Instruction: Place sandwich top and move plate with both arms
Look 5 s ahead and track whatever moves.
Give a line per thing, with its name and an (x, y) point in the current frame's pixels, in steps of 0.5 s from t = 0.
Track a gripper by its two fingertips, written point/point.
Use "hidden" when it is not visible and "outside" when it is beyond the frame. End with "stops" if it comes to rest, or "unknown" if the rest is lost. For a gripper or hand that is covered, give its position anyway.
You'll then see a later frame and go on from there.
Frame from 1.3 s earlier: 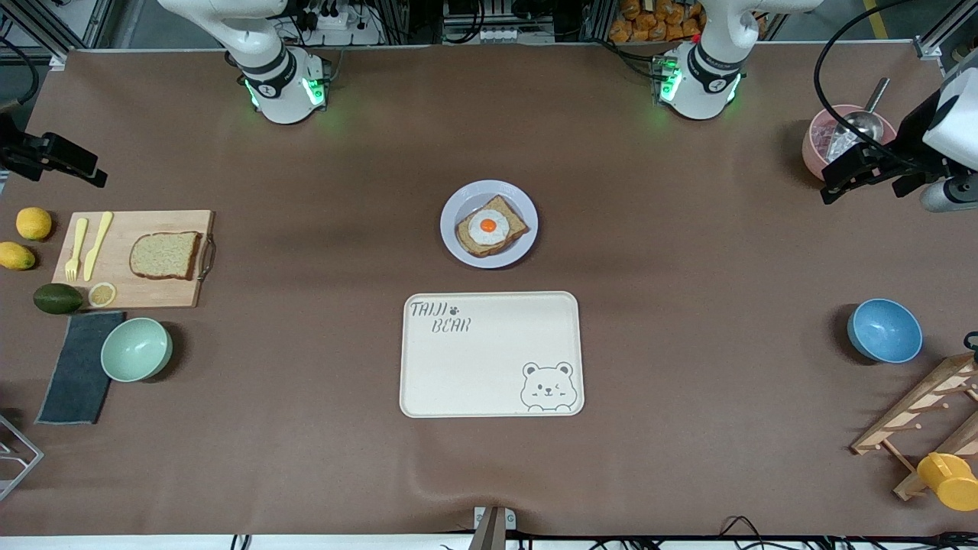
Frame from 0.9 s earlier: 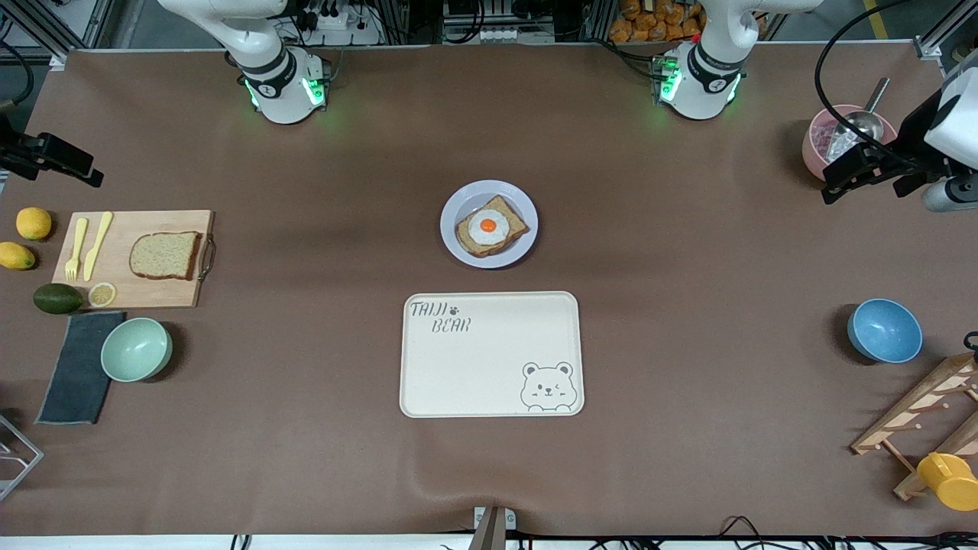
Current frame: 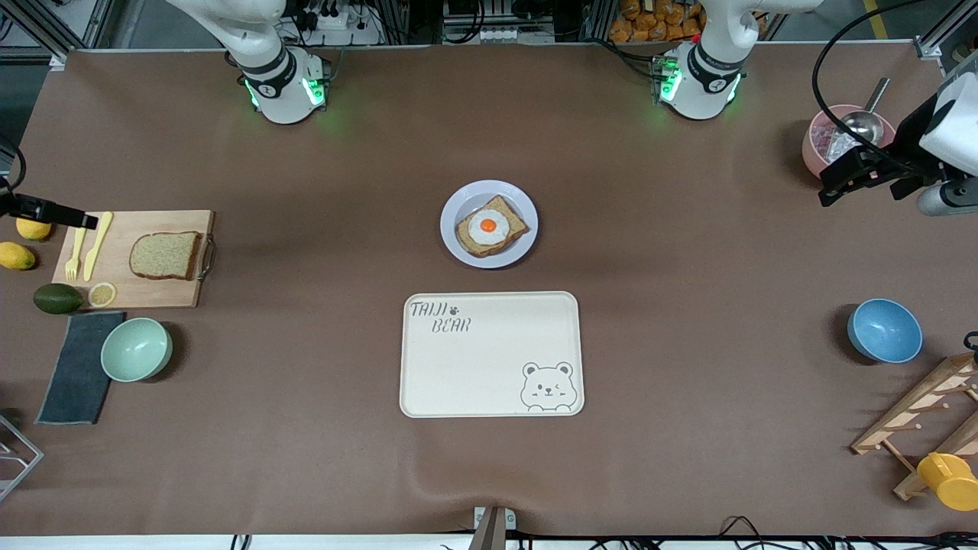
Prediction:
robot's left gripper: (824, 201)/(889, 195) (822, 205)/(887, 198) (822, 205)/(887, 199) (819, 208)/(884, 201) (815, 210)/(878, 204) stops
robot's right gripper: (48, 213)/(93, 223) (74, 220)/(112, 230) (85, 235)/(119, 242) (101, 253)/(136, 257) (119, 254)/(154, 256) (123, 253)/(158, 255) (132, 254)/(156, 255) (135, 254)/(152, 255) (136, 254)/(139, 254) (131, 254)/(134, 254) (111, 249)/(115, 249)

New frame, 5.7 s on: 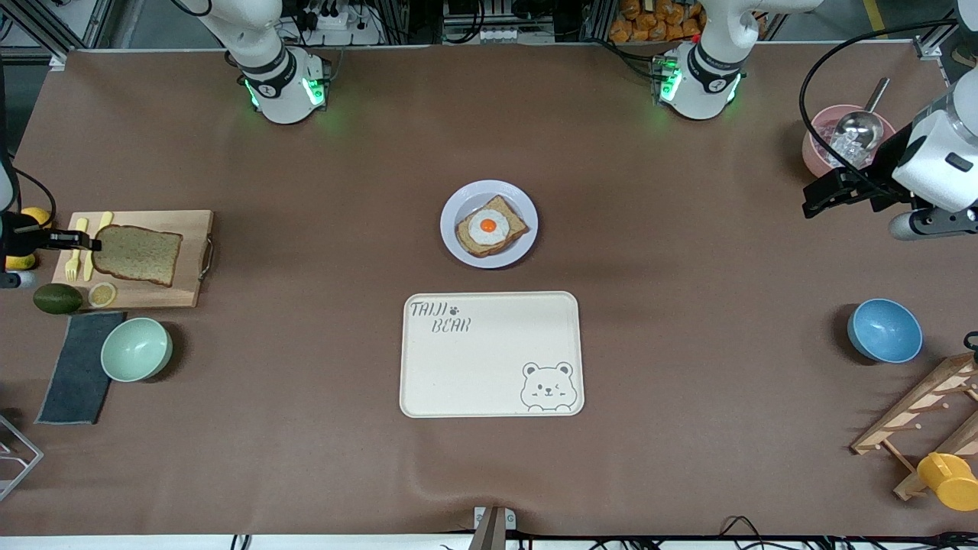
plain bread slice: (138, 255) (174, 257) (269, 260) (354, 242) (438, 223) (481, 216) stops
robot's left gripper: (808, 213)/(870, 206) (798, 214)/(857, 209) (795, 216)/(854, 210) (791, 220)/(848, 214) (782, 228)/(838, 222) (775, 233)/(830, 227) (759, 234)/(811, 229) (743, 238)/(793, 233) (720, 238)/(769, 235) (675, 234)/(718, 232) (615, 226)/(653, 224)
robot's right gripper: (94, 245)/(97, 245) (129, 251)/(132, 250) (233, 264)/(235, 262) (338, 250)/(340, 248) (420, 230)/(422, 228) (458, 225)/(460, 223) (453, 224)/(455, 222) (450, 227)/(462, 217) (398, 246)/(425, 224) (267, 292)/(301, 271) (132, 278)/(178, 258)

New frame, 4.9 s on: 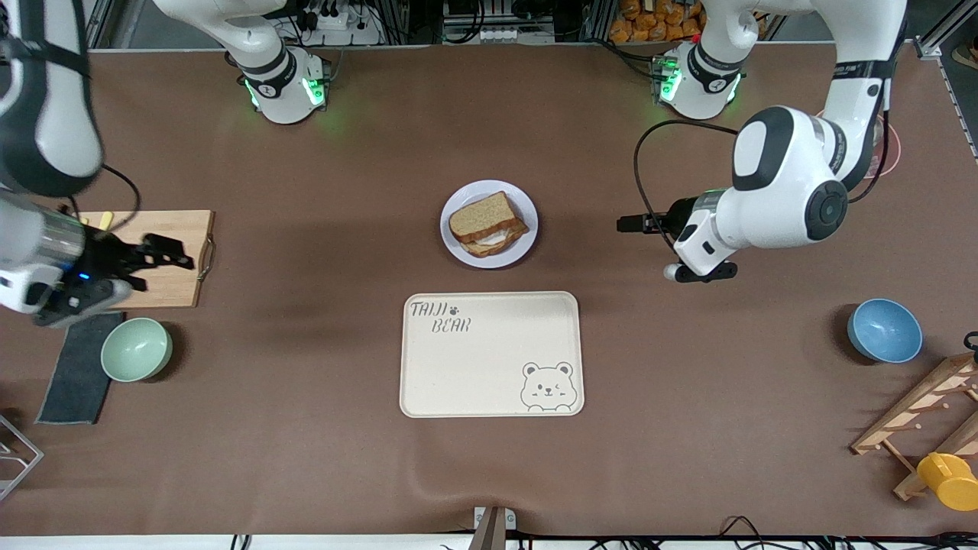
robot's left gripper: (619, 226)/(657, 224) (594, 224)/(629, 221) (583, 224)/(614, 226) (571, 227)/(595, 233) (561, 224)/(578, 234) (544, 221)/(558, 232) (541, 221)/(551, 231) (534, 220)/(543, 230) (534, 221)/(541, 230) stops
robot's right gripper: (143, 283)/(187, 263) (68, 211)/(124, 203) (32, 159)/(93, 164) (33, 165)/(95, 169) (14, 177)/(77, 175) stops

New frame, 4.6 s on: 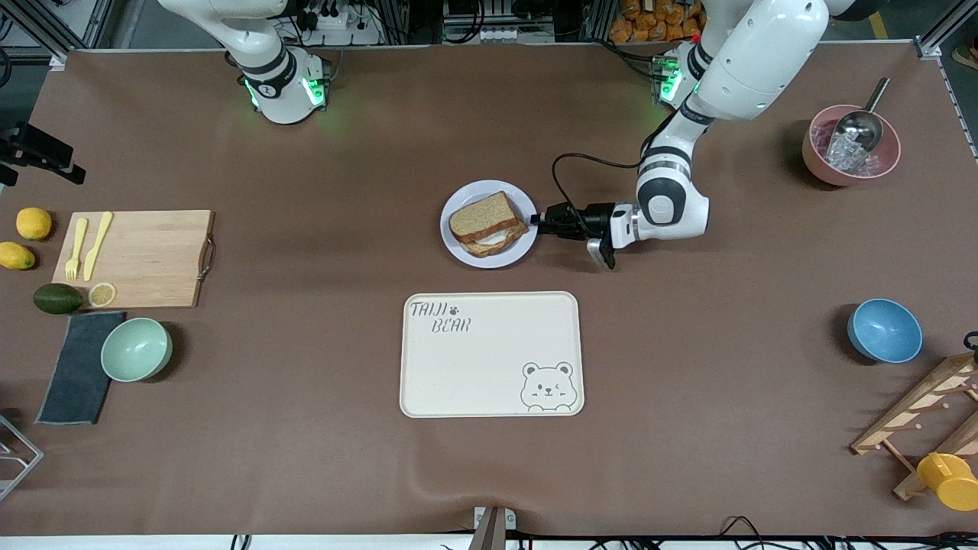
plain bread slice: (483, 217) (480, 217) (477, 217) (471, 222) (464, 229) (460, 235) (456, 240) (458, 252) (463, 266) (473, 284) (486, 307)
white round plate: (489, 225) (487, 225) (485, 225) (479, 230) (473, 237) (468, 243) (464, 249) (465, 260) (470, 272) (480, 290) (492, 312)
bread slice with fried egg: (491, 226) (488, 226) (486, 226) (480, 232) (474, 240) (470, 246) (466, 252) (468, 263) (473, 277) (483, 294) (495, 315)
robot's left gripper: (531, 220)/(537, 227) (531, 223)/(534, 226) (528, 225)/(529, 225) (521, 228)/(522, 229) (516, 230)/(516, 231) (511, 231)/(512, 232) (507, 237)/(507, 238) (511, 248)/(512, 249) (521, 261)/(521, 262) (528, 273)/(528, 273) (541, 292)/(541, 292)

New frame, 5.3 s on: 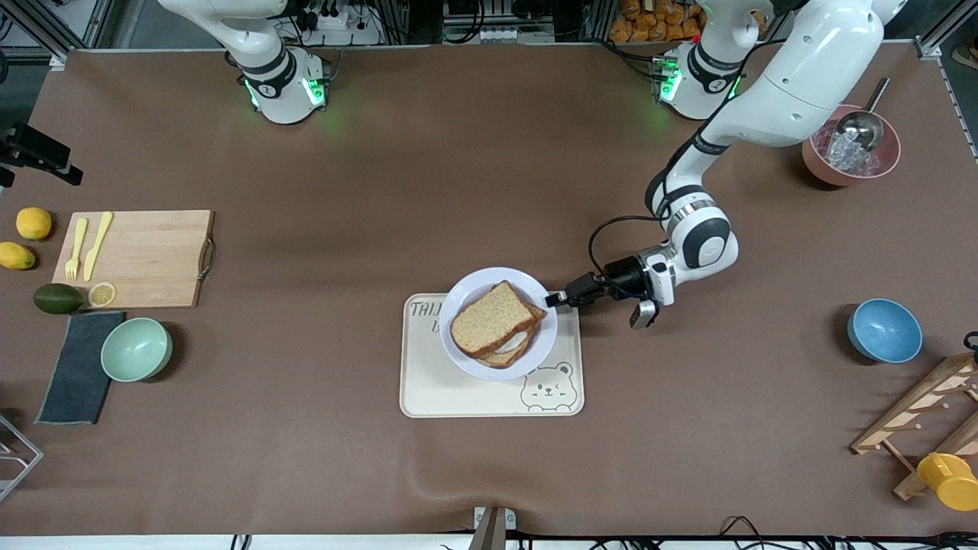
plain bread slice: (492, 319) (497, 331) (500, 341) (501, 349) stops
white round plate: (498, 324) (502, 334) (506, 343) (507, 350) stops
bread slice with fried egg: (501, 327) (505, 338) (508, 347) (509, 355) stops
robot's left gripper: (546, 303)/(546, 304) (553, 314)/(553, 314) (552, 324)/(552, 324) (553, 328)/(553, 329) (550, 336)/(550, 336) (548, 336)/(548, 336) (551, 336)/(551, 339) (560, 331)/(564, 337) (569, 332)/(574, 334) (585, 328)/(597, 327) (624, 325)/(647, 324)

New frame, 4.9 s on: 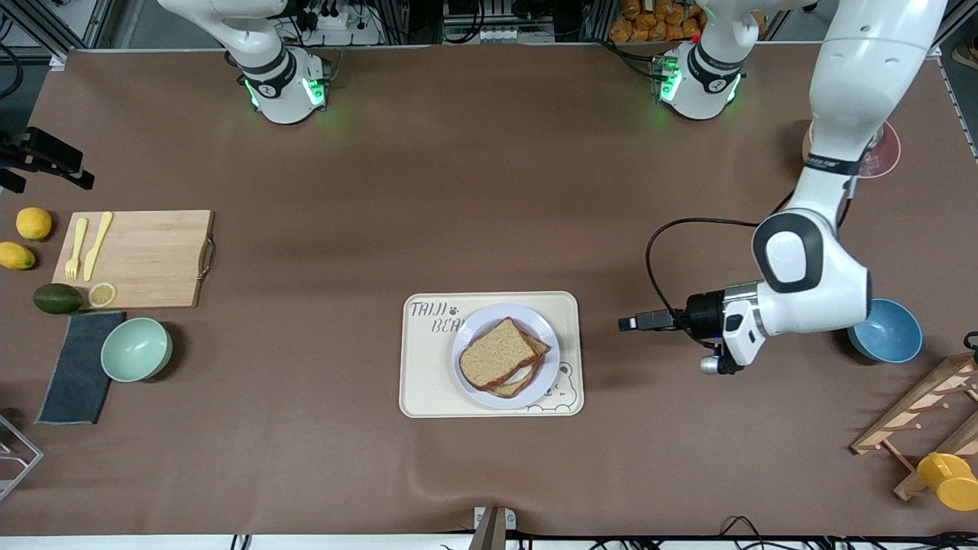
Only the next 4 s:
robot's left gripper: (620, 326)/(641, 325) (676, 300)/(712, 304) (766, 264)/(824, 270) (846, 234)/(914, 233) (853, 224)/(922, 222) (842, 206)/(911, 202) (831, 198)/(899, 194) (822, 197)/(888, 193) (824, 196)/(891, 193)

